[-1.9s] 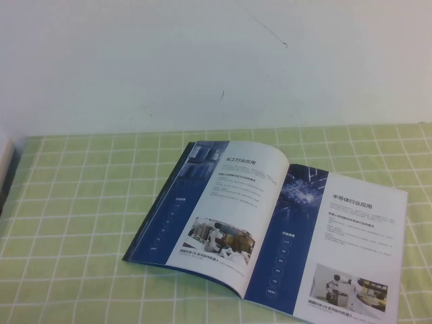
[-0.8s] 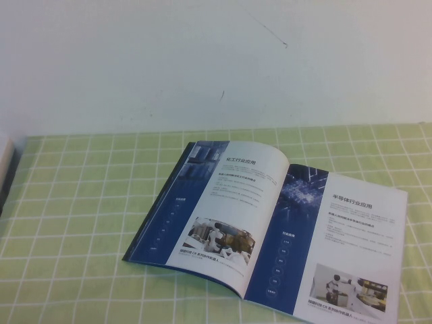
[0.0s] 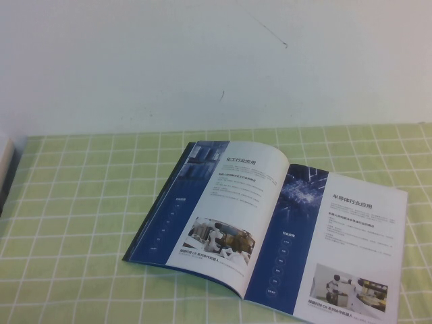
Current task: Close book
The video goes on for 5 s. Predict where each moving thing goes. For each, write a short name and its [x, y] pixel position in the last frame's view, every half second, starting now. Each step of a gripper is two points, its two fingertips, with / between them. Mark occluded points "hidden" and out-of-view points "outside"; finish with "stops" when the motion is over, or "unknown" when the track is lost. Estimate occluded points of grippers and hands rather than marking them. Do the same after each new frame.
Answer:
left gripper: outside outside outside outside outside outside [43, 200]/[45, 215] [100, 170]/[99, 183] [141, 177]/[138, 187] [156, 183]/[153, 193] [180, 194]/[176, 204]

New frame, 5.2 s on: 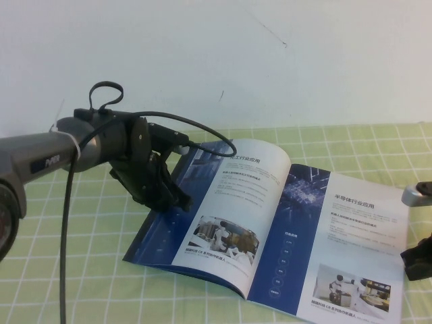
dark blue book: [273, 231] [274, 231] [280, 231] [309, 229] [333, 230] [336, 244] stops
left gripper: [192, 200]/[187, 210] [187, 196]/[183, 206] [192, 193]/[188, 203] [232, 185]/[229, 197] [238, 149]/[234, 160] [153, 122]/[151, 140] [79, 167]/[92, 219] [51, 217]/[64, 299] [48, 219]/[61, 303] outside outside
right gripper: [402, 256]/[408, 276] [378, 246]/[384, 264] [359, 238]/[364, 255] [365, 229]/[371, 247] [387, 200]/[400, 213] outside outside outside outside outside outside

